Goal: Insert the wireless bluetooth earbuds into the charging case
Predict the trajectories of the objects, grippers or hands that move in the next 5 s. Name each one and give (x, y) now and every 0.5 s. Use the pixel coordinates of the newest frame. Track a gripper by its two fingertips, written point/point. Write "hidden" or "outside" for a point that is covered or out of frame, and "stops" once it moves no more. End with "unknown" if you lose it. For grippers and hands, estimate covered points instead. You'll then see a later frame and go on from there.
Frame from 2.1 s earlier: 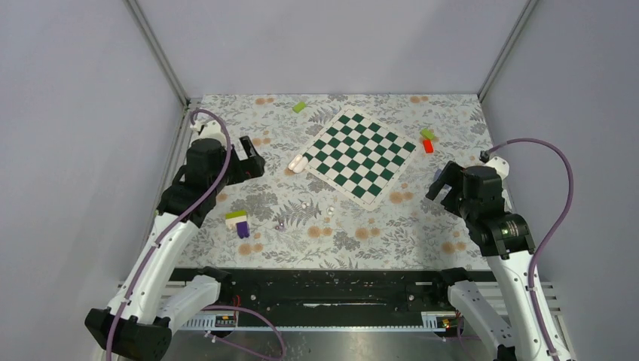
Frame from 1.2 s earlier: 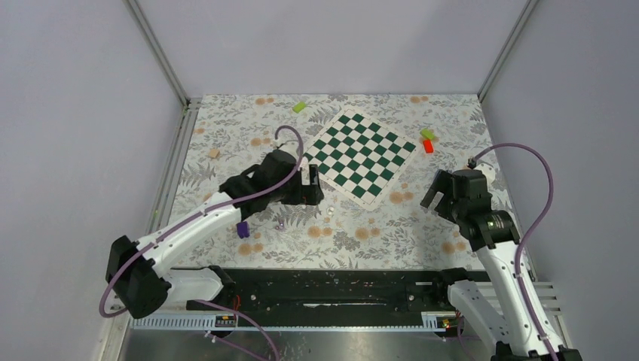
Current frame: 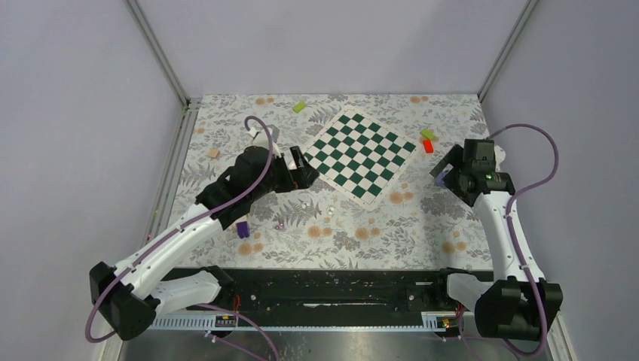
robot's left gripper: (291, 176)/(318, 172) (300, 185)/(326, 182) (300, 184)/(326, 181) (302, 185)/(328, 181) (299, 186)/(326, 183) (283, 178)/(312, 178) (262, 177)/(292, 171) (257, 181)/(286, 174) (263, 183)/(292, 177) (266, 184)/(295, 179) (267, 185)/(296, 181)
robot's right gripper: (436, 174)/(459, 194) (477, 201)/(487, 216) (477, 203)/(485, 215) (476, 205)/(481, 215) (476, 208)/(479, 212) (447, 198)/(449, 201) (359, 202)/(362, 203) (338, 213)/(359, 215) (424, 168)/(443, 179) (446, 172)/(462, 182) (442, 176)/(452, 182)

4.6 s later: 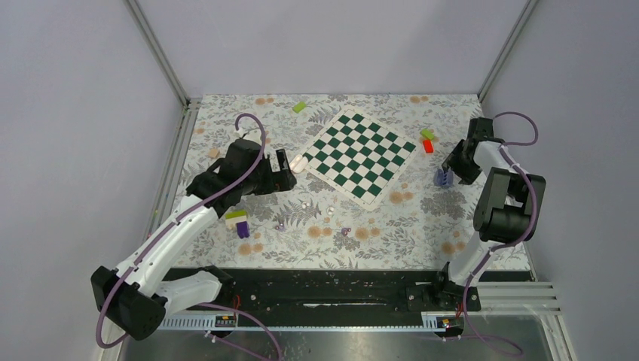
lavender earbud charging case: (443, 179) (437, 176) hidden hidden (420, 185) (419, 186) (404, 191) (400, 191) (398, 191) stops
robot's left gripper: (266, 184)/(295, 180) (267, 185)/(296, 181) (283, 182)/(309, 178) (304, 198)/(327, 193) (299, 199)/(322, 195) (297, 198)/(321, 194) (297, 198)/(320, 195) stops
robot's right gripper: (446, 172)/(460, 182) (442, 176)/(448, 180) (418, 184)/(422, 187) (395, 192)/(408, 198) (421, 163)/(439, 175) (410, 166)/(429, 178) (392, 187)/(411, 199) (385, 196)/(402, 204) (405, 189)/(414, 194) (401, 187)/(409, 191) (400, 185)/(405, 188)

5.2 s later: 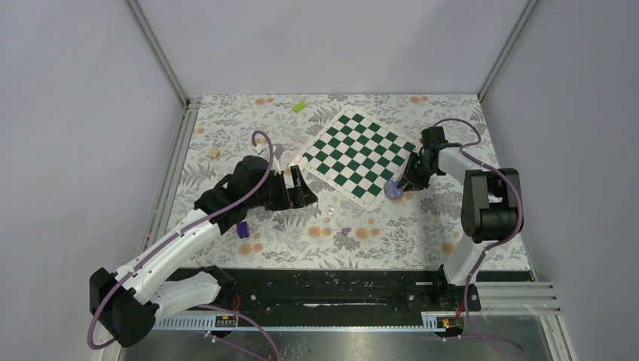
lavender earbud charging case: (393, 189) (389, 189) (373, 195) (358, 209) (349, 212) (348, 213) (347, 213) (346, 214) (346, 214) (347, 210) (352, 203)
robot's left gripper: (292, 201)/(316, 198) (292, 202)/(316, 199) (302, 203)/(326, 200) (322, 211)/(344, 211) (335, 216)/(354, 217) (333, 214)/(352, 215) (336, 211)/(349, 212) (338, 212)/(347, 213) (337, 213)/(346, 213) (336, 206)/(344, 207) (344, 194)/(351, 195)
robot's right gripper: (399, 186)/(404, 189) (401, 189)/(401, 189) (387, 195)/(387, 195) (367, 210)/(367, 210) (356, 212)/(356, 212) (356, 213)/(356, 213) (355, 213)/(355, 213) (355, 214)/(355, 214) (348, 207)/(367, 210) (365, 187)/(383, 192) (354, 185)/(363, 187)

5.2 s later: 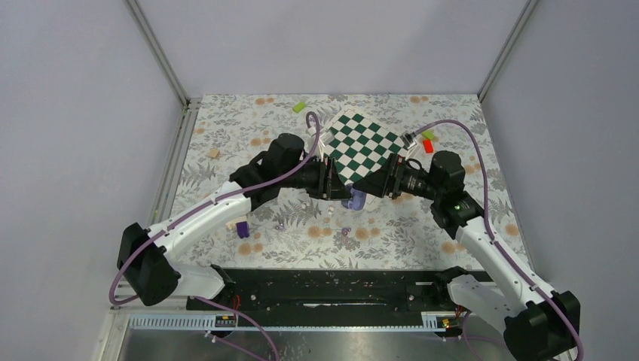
lavender earbud charging case: (353, 199) (350, 191) (347, 182) (346, 180) (345, 180) (345, 181) (345, 181) (345, 184) (344, 187) (346, 190) (346, 193)
robot's left gripper: (345, 194)/(352, 195) (338, 184)/(343, 185) (338, 179)/(342, 179) (339, 178)/(342, 177) (339, 179)/(342, 179) (338, 180)/(341, 179) (338, 180)/(341, 180) (338, 180)/(341, 180) (326, 180)/(338, 181) (320, 179)/(335, 180) (321, 187)/(336, 186)
robot's right gripper: (353, 184)/(361, 184) (358, 181)/(363, 182) (361, 175)/(355, 174) (361, 176)/(354, 176) (353, 179)/(349, 180) (353, 179)/(349, 180) (352, 182)/(347, 183) (350, 183)/(347, 184) (348, 188)/(348, 188) (350, 194)/(351, 195) (350, 194)/(352, 195)

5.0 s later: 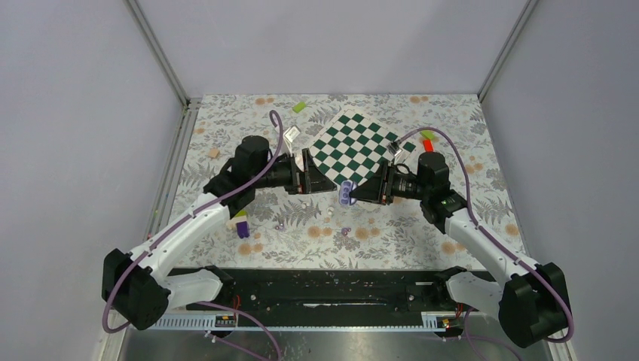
robot's left gripper: (321, 187)/(336, 186) (324, 188)/(338, 187) (329, 191)/(340, 190) stops

